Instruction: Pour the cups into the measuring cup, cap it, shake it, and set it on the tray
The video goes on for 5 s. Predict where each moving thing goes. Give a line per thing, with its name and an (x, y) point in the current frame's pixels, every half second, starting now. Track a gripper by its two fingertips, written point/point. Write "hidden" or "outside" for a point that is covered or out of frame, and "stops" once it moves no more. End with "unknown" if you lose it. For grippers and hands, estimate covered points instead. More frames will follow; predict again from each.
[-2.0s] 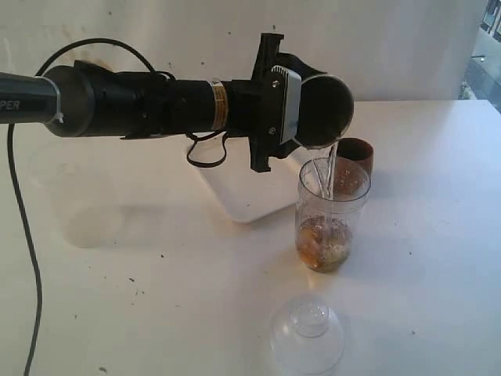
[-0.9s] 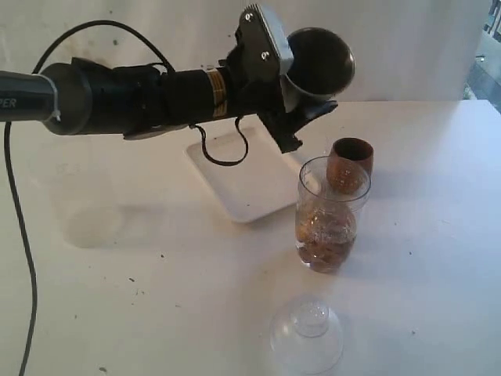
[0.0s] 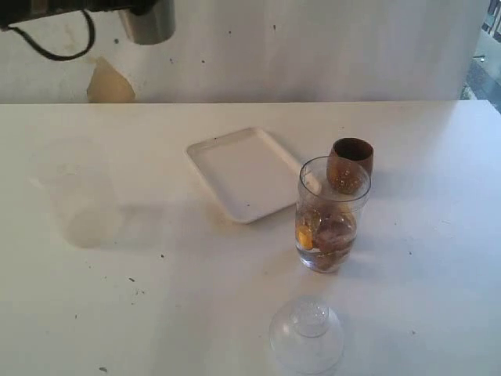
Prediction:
stainless steel cup: (144, 5) (2, 47) hidden hidden (58, 151) (74, 151) (89, 152) (102, 153) stops
translucent plastic tub: (78, 192) (78, 192) (81, 192) (87, 193) (95, 195) (108, 199) (122, 203) (132, 206) stops
robot's left gripper: outside outside/(28, 15) outside/(35, 113) (27, 142)/(64, 146) (79, 137)/(111, 148) (120, 139)/(150, 153) (113, 143)/(152, 164) (90, 149)/(125, 162) (49, 136)/(79, 145) outside outside

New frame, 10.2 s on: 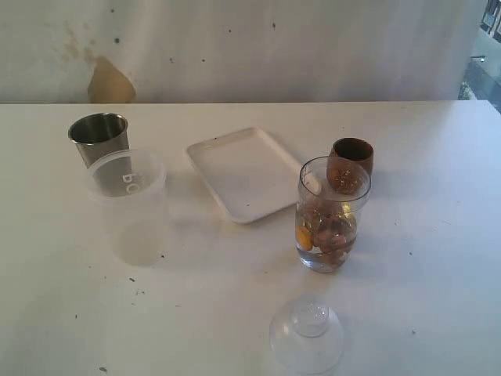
clear domed lid: (307, 334) (307, 334) (307, 334) (304, 334) (301, 334) (301, 335) (313, 313) (320, 202) (334, 167) (340, 173) (343, 177)
robot's right gripper: outside outside (399, 272)/(444, 259) (313, 335)/(354, 302) (281, 323)/(323, 294) (282, 331)/(321, 303) (295, 319)/(326, 296) (303, 179)/(337, 159) (330, 145)/(366, 128) (325, 162)/(360, 145) (332, 162)/(366, 144)

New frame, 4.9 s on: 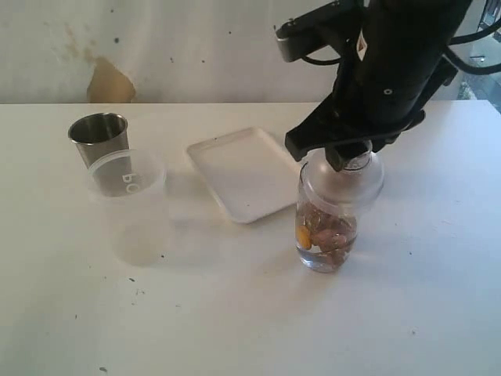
clear domed lid: (343, 177) (342, 174) (341, 169) stops
robot's right gripper: (332, 162)/(365, 144) (334, 155)/(369, 141) (328, 156)/(362, 144) (327, 158)/(365, 143) (336, 127)/(372, 113) (353, 125)/(353, 125) (345, 130)/(345, 130) (344, 141)/(344, 141) (337, 131)/(340, 129) (320, 89)/(383, 64) (327, 136)/(390, 112)

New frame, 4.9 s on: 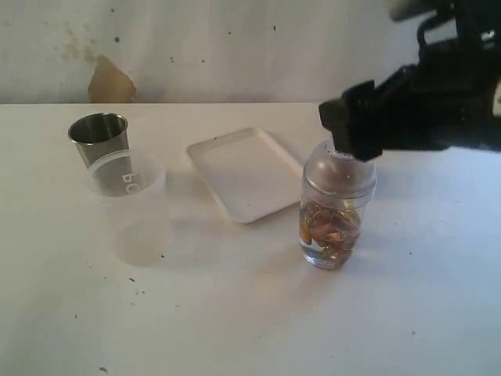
clear measuring shaker cup: (334, 213) (334, 213) (334, 213) (334, 213) (334, 213) (335, 213) (326, 203) (300, 181) (288, 169) (276, 165) (247, 155)
clear domed lid: (340, 166) (340, 166) (340, 166) (340, 166) (340, 166) (341, 166) (333, 153) (311, 122) (294, 104) (278, 100) (228, 99)
robot's right gripper: (324, 109)/(389, 86) (316, 177)/(375, 150) (309, 206)/(384, 169) (321, 233)/(394, 203) (295, 216)/(361, 194) (293, 210)/(359, 191) (297, 208)/(352, 192) (259, 180)/(313, 153) (235, 176)/(290, 149) (224, 169)/(278, 144) (190, 152)/(236, 111)

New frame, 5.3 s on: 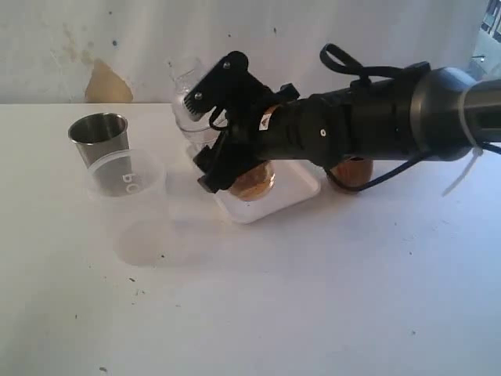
clear measuring shaker cup: (232, 150) (258, 116) (278, 135) (248, 121) (239, 123) (234, 119) (228, 114) (223, 110) (222, 107) (219, 105) (219, 103)
clear domed lid: (201, 98) (236, 64) (246, 92) (195, 96) (176, 117) (172, 120) (167, 122) (163, 124) stops
robot's right gripper: (203, 157)/(242, 113) (152, 74)/(202, 45) (243, 141)/(277, 96) (221, 149)/(235, 93) (215, 150)/(218, 91) (207, 151)/(206, 94) (213, 144)/(203, 87) (215, 135)/(197, 80) (213, 133)/(191, 78) stops

